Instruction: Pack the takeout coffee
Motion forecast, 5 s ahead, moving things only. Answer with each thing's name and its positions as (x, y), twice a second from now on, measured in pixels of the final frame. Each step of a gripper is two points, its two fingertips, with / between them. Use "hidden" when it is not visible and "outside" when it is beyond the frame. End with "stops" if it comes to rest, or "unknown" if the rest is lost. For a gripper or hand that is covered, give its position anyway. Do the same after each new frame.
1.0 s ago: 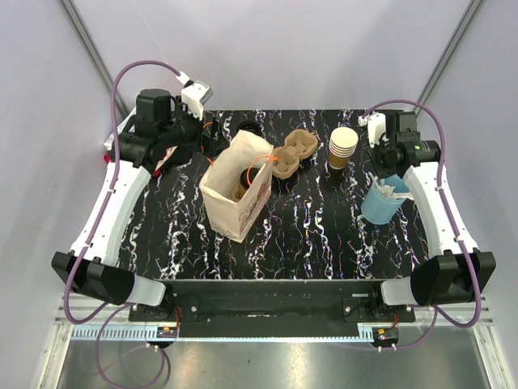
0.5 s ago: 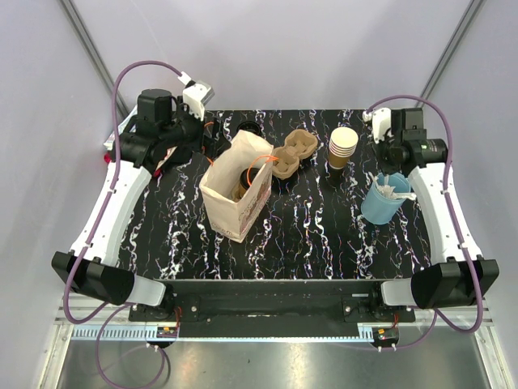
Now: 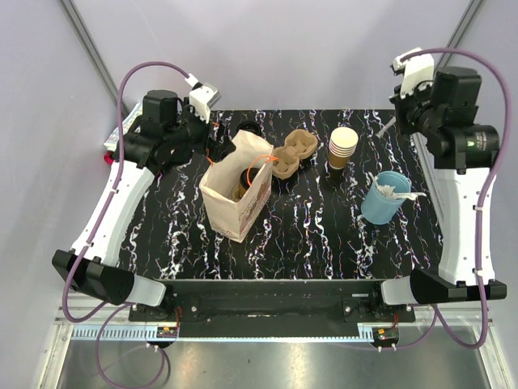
paper bag with orange handles: (236, 186) (236, 186) (236, 186) (236, 186) (236, 186) (236, 186) (236, 186) (237, 186) (241, 188) (246, 189) (254, 189)
brown coffee cup with black lid: (248, 183) (248, 183) (248, 183) (248, 183) (248, 183) (248, 183) (248, 183) (249, 183) (253, 185) (257, 186) (262, 187)
white wrapped straw: (389, 124) (316, 107) hidden hidden hidden hidden hidden hidden hidden hidden hidden
robot's left gripper: (212, 131)/(235, 147) (206, 120)/(229, 137) (172, 112)/(199, 122) (173, 123)/(198, 131) (176, 128)/(201, 135) (177, 126)/(201, 134) (189, 121)/(211, 131) (201, 124)/(221, 135) (202, 123)/(221, 135) (215, 132)/(215, 132) (239, 135)/(239, 135)
robot's right gripper: (397, 112)/(397, 112) (335, 90)/(335, 90) (258, 119)/(258, 119) (238, 153)/(238, 153) (229, 158)/(229, 158) (225, 169)/(230, 151) (257, 159)/(264, 136) (266, 151)/(267, 146) (267, 151)/(267, 151) (271, 150)/(271, 150) (290, 158)/(290, 158)

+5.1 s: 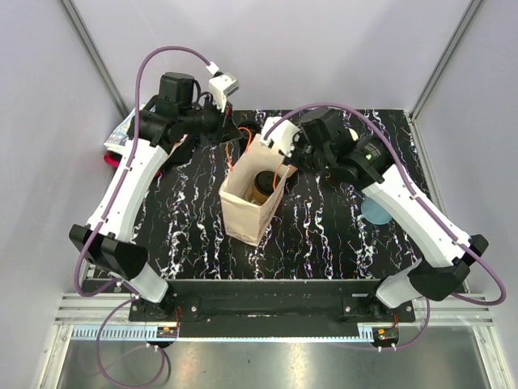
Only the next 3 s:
paper bag with orange handles: (256, 189) (266, 186) stops
brown coffee cup with black lid: (264, 187) (275, 183) stops
robot's left gripper: (241, 134)/(241, 134) (243, 137)/(243, 137) (241, 136)/(246, 140) (181, 100)/(209, 110) (135, 94)/(172, 100) (125, 95)/(162, 98) (124, 96)/(162, 98)
robot's right gripper: (298, 157)/(298, 157) (308, 148)/(308, 148) (304, 159)/(317, 136) (329, 117)/(361, 91) (374, 89)/(411, 81) (370, 86)/(406, 79) (368, 86)/(404, 80)

